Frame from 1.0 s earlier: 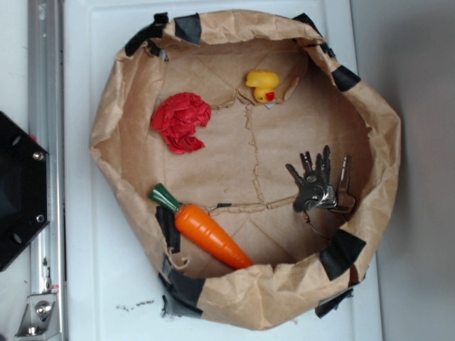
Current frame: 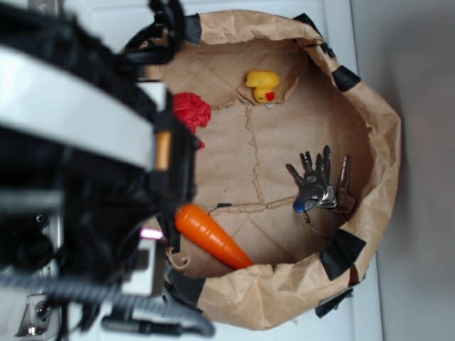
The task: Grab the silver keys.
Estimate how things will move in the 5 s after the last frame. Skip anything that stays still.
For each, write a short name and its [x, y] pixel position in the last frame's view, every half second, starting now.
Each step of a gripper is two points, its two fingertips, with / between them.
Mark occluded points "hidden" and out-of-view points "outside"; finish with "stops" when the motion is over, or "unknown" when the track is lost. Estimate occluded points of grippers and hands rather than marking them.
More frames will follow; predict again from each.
black robot gripper: [155, 99]/[142, 259] [203, 104]/[186, 239] [251, 108]/[229, 218] [271, 119]/[250, 215] [272, 134]/[255, 224] [276, 145]/[251, 233] [287, 185]/[242, 261] [298, 186]/[257, 258] [309, 187]/[273, 255] [317, 189]/[288, 247] [311, 198]/[300, 220]

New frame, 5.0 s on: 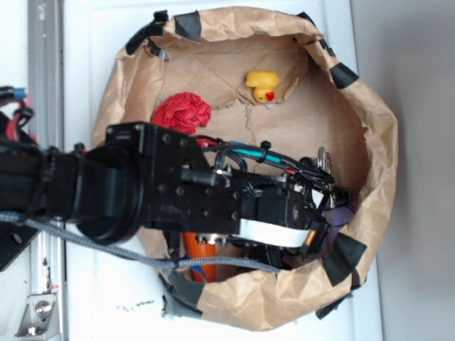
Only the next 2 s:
bunch of silver keys: [320, 190] [320, 190] hidden [289, 126] [254, 159]
black robot gripper: [311, 198]/[300, 220] [309, 192]/[299, 215] [299, 149]/[291, 170] [288, 104]/[280, 123] [261, 129]/[252, 149]

